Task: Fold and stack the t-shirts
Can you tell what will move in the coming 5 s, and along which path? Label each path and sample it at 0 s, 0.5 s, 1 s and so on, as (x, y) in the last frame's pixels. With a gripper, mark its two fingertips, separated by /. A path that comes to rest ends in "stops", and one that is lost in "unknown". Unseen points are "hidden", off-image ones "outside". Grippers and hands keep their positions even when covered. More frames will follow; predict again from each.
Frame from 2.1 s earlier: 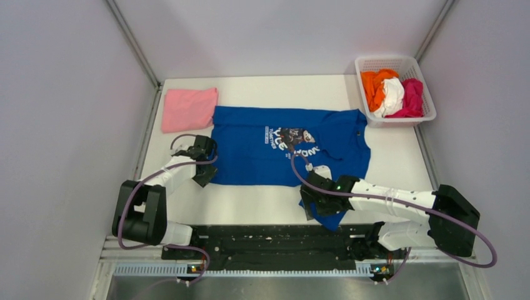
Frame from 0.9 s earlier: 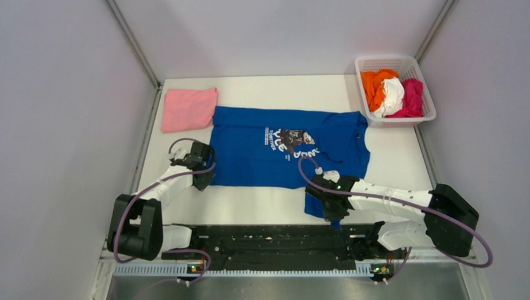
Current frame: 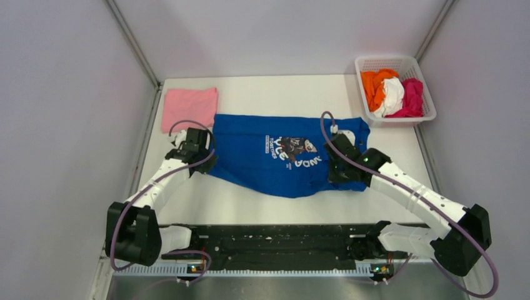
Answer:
robot's left gripper: (213, 164)/(213, 164) (208, 146)/(208, 146) (209, 138)/(212, 135) (209, 131)/(224, 116) (232, 128)/(248, 117) (250, 170)/(268, 160) (273, 187)/(293, 182) (242, 183)/(264, 180) (246, 201)/(256, 199) (253, 204)/(253, 204) (260, 199)/(260, 199)
robot's right gripper: (332, 177)/(333, 177) (339, 143)/(339, 143) (338, 129)/(339, 129) (335, 124)/(359, 125) (317, 149)/(337, 155) (304, 113)/(323, 114) (281, 100)/(297, 97) (305, 119)/(327, 118) (301, 205)/(317, 204) (305, 213)/(305, 213) (301, 209)/(302, 209)

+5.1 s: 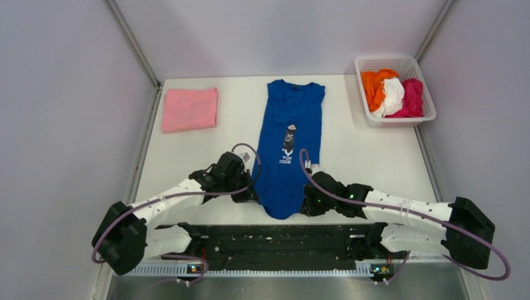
blue t-shirt: (290, 148) (291, 134) (291, 127) (291, 125) (291, 125) (291, 125) (291, 125) (289, 133) (283, 150) (278, 160) (279, 151)
robot's left gripper: (260, 200)/(260, 200) (269, 152)/(269, 152) (268, 126)/(268, 126) (265, 124)/(272, 121) (247, 140)/(266, 132) (253, 159)/(262, 155) (262, 156)/(262, 156) (261, 158)/(261, 158) (247, 183)/(247, 183) (231, 175)/(231, 175) (239, 140)/(239, 140)
robot's right gripper: (301, 210)/(302, 210) (307, 161)/(307, 161) (313, 140)/(313, 140) (313, 134)/(319, 135) (311, 141)/(331, 146) (309, 163)/(323, 167) (308, 161)/(317, 164) (312, 165)/(315, 166) (307, 191)/(307, 191) (299, 199)/(299, 199) (305, 169)/(306, 169)

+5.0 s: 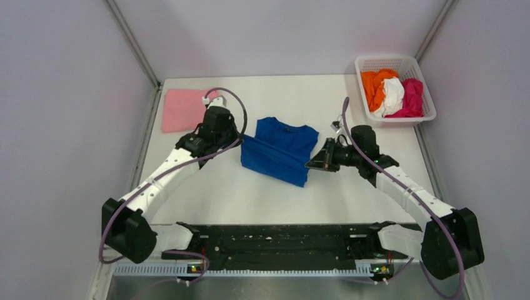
blue t-shirt: (279, 151) (279, 146) (280, 142) (280, 140) (281, 139) (283, 141) (267, 133) (234, 106) (210, 92) (209, 89) (198, 96)
robot's left gripper: (240, 137)/(240, 137) (247, 117)/(247, 117) (254, 112)/(254, 112) (244, 119)/(263, 112) (246, 131)/(263, 127) (265, 136)/(267, 135) (245, 124)/(245, 124) (215, 88)/(215, 88) (204, 73)/(204, 73) (202, 69)/(202, 69) (182, 78)/(182, 78)
robot's right gripper: (306, 165)/(306, 165) (308, 142)/(309, 142) (311, 131)/(312, 132) (316, 121)/(330, 130) (326, 127)/(342, 136) (329, 132)/(346, 140) (337, 131)/(356, 139) (345, 128)/(365, 137) (345, 128)/(366, 137) (347, 129)/(367, 138) (350, 130)/(371, 140)

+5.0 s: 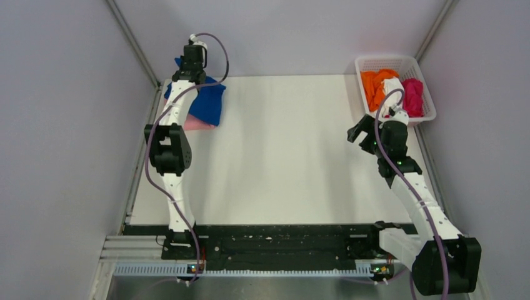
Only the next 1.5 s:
robot's left gripper: (182, 78)/(182, 78) (157, 83)/(178, 82) (166, 93)/(188, 83) (199, 153)/(220, 144)
robot's right gripper: (350, 130)/(371, 140) (351, 132)/(372, 143) (349, 139)/(370, 149) (344, 155)/(364, 162)

